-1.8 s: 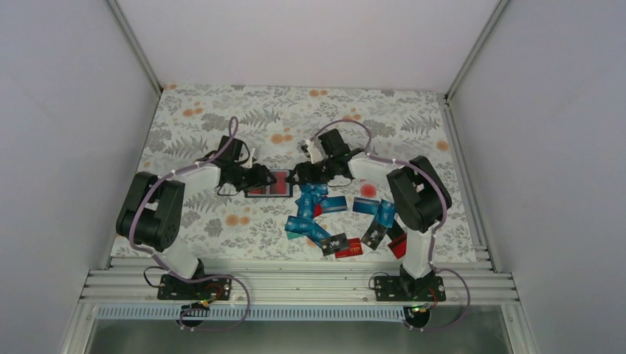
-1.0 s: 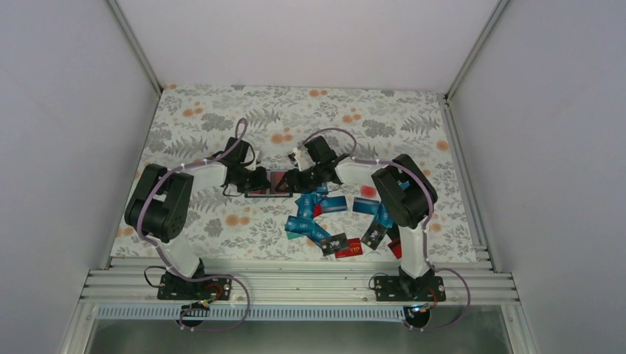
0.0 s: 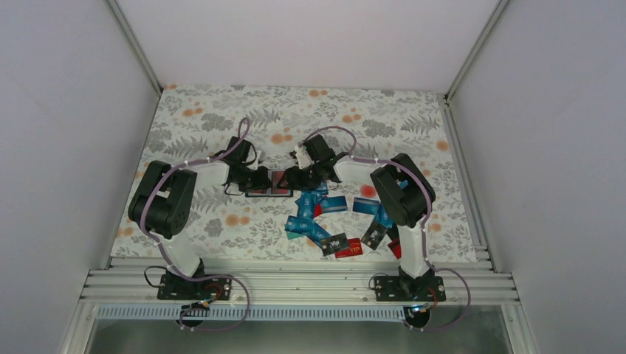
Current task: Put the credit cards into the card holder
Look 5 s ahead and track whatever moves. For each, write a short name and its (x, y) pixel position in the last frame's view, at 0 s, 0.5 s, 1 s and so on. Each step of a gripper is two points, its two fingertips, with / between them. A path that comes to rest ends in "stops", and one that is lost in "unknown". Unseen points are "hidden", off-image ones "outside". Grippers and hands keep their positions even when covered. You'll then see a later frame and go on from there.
red card: (275, 183) (275, 183) (275, 183) (272, 181) (264, 180) (260, 182) (261, 180) (264, 181) stops
robot's left gripper: (271, 185)/(272, 185) (272, 185)/(272, 185) (272, 185)/(272, 185) (270, 184)/(271, 184) (265, 179)/(266, 178) (241, 179)/(242, 179) (235, 185)/(240, 183) (245, 187)/(250, 185) (248, 195)/(253, 193) (247, 190)/(253, 189) (249, 189)/(254, 188)
robot's right gripper: (278, 187)/(289, 188) (277, 186)/(287, 188) (277, 186)/(287, 189) (272, 186)/(281, 188) (263, 178)/(271, 180) (247, 175)/(255, 176) (260, 173)/(270, 172) (314, 174)/(329, 174) (350, 192)/(372, 196) (357, 217)/(386, 227) (362, 228)/(388, 241)

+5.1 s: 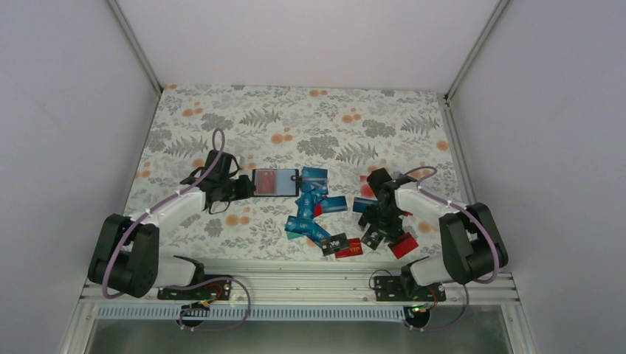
black card: (374, 235) (375, 236) (377, 225) (383, 225) (389, 225) (361, 219) (340, 214) (331, 213) (322, 211) stops
black card: (394, 230) (394, 230) (394, 230) (395, 229) (396, 227) (372, 226) (354, 226) (347, 226) (340, 227) stops
blue card with pale stripe: (334, 204) (334, 204) (334, 204) (334, 204) (334, 204) (329, 203) (325, 201) (323, 197) (321, 194) stops
robot's left gripper: (249, 189)/(255, 188) (249, 189)/(255, 188) (250, 187)/(256, 186) (258, 182)/(263, 182) (262, 182)/(267, 182) (262, 182)/(267, 182) (260, 183)/(265, 182) (261, 184)/(266, 183) (273, 190)/(278, 191) (274, 189)/(279, 190) (291, 199)/(295, 201)
robot's right gripper: (364, 230)/(385, 241) (368, 232)/(383, 240) (363, 217)/(377, 223) (356, 196)/(376, 204) (376, 212)/(402, 226) (358, 212)/(381, 220) (301, 216)/(322, 221) (313, 219)/(336, 222) (328, 213)/(355, 211) (321, 218)/(345, 213) (318, 234)/(342, 230)

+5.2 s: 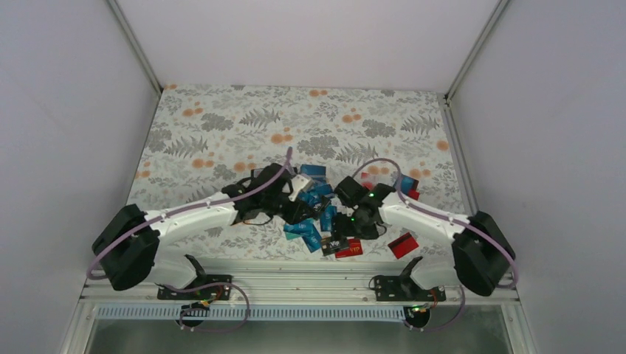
red card: (348, 248) (348, 248) (340, 252) hidden (330, 252) (328, 254) (326, 255) (324, 257) (320, 259) (315, 261) (313, 252)
black card: (334, 243) (334, 243) (317, 247) (315, 247) (314, 247) (312, 249) (311, 251) (309, 252) (304, 254) (299, 255) (295, 251)
blue card: (312, 239) (312, 239) (300, 241) (297, 241) (297, 241) (297, 241) (297, 241) (297, 241) (295, 240) (292, 240) (289, 238)
robot's left gripper: (310, 211)/(314, 213) (333, 225)/(336, 228) (318, 230)/(322, 233) (319, 228)/(322, 231) (323, 240)/(326, 242) (323, 253)/(326, 255) (328, 233)/(331, 235) (325, 244)/(328, 247) (323, 250)/(326, 253) stops
robot's right gripper: (334, 237)/(360, 237) (344, 244)/(365, 247) (319, 260)/(338, 260) (318, 263)/(337, 263) (326, 263)/(345, 269) (321, 261)/(338, 269) (319, 257)/(336, 267) (318, 256)/(336, 266) (320, 259)/(335, 268) (321, 262)/(326, 266) (322, 261)/(322, 261)

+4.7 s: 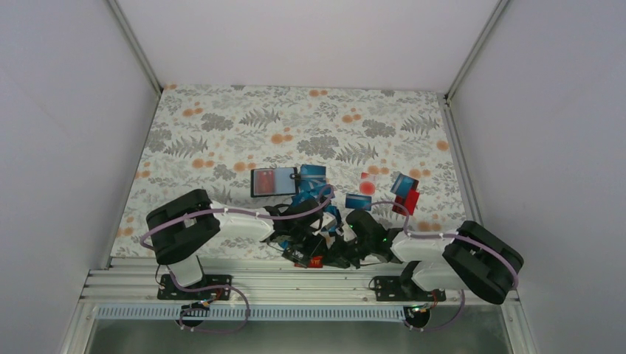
red card: (310, 260) (317, 244) (323, 208) (319, 183) (311, 162) (303, 142) hidden (300, 143) (302, 142) (293, 144) (271, 154)
black card: (295, 255) (295, 247) (293, 242) stops
robot's left gripper: (323, 250)/(327, 253) (311, 235)/(315, 237) (290, 195)/(295, 197) (270, 145)/(277, 145) (276, 131)/(287, 128) (285, 134)/(298, 128) (289, 140)/(301, 134) (294, 142)/(300, 139) (298, 142)/(298, 142) (290, 145)/(290, 144) (263, 155)/(263, 155)
robot's right gripper: (321, 262)/(322, 262) (324, 254)/(324, 254) (335, 212)/(335, 212) (334, 166)/(334, 166) (323, 145)/(324, 144) (310, 154)/(311, 154) (307, 156)/(308, 155) (304, 154)/(305, 154) (298, 159)/(302, 157) (297, 156)/(317, 146) (316, 147)/(333, 144)

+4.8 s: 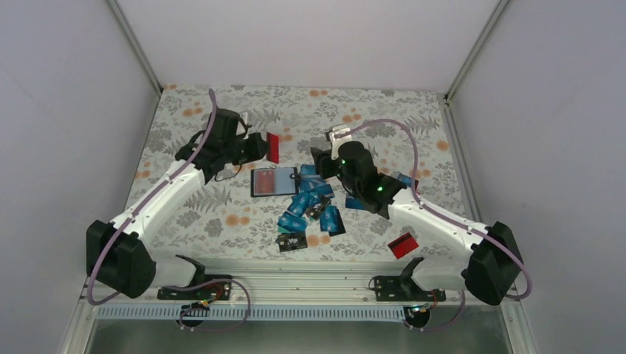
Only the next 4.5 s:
red card: (273, 148) (267, 168) (270, 172) (273, 171) (274, 172) (276, 175) (277, 179) (280, 181) (283, 181) (289, 182)
robot's left gripper: (268, 146)/(269, 146) (263, 167)/(264, 167) (267, 171)/(267, 171) (269, 170)/(270, 170) (270, 170)/(271, 170) (272, 176)/(273, 176) (274, 179)/(275, 179) (278, 180)/(278, 180) (281, 181)/(282, 181) (286, 182)/(287, 181)
robot's right gripper: (313, 148)/(332, 143) (304, 168)/(317, 166) (300, 178)/(310, 178) (298, 181)/(308, 181) (297, 184)/(306, 184) (296, 185)/(303, 186) stops

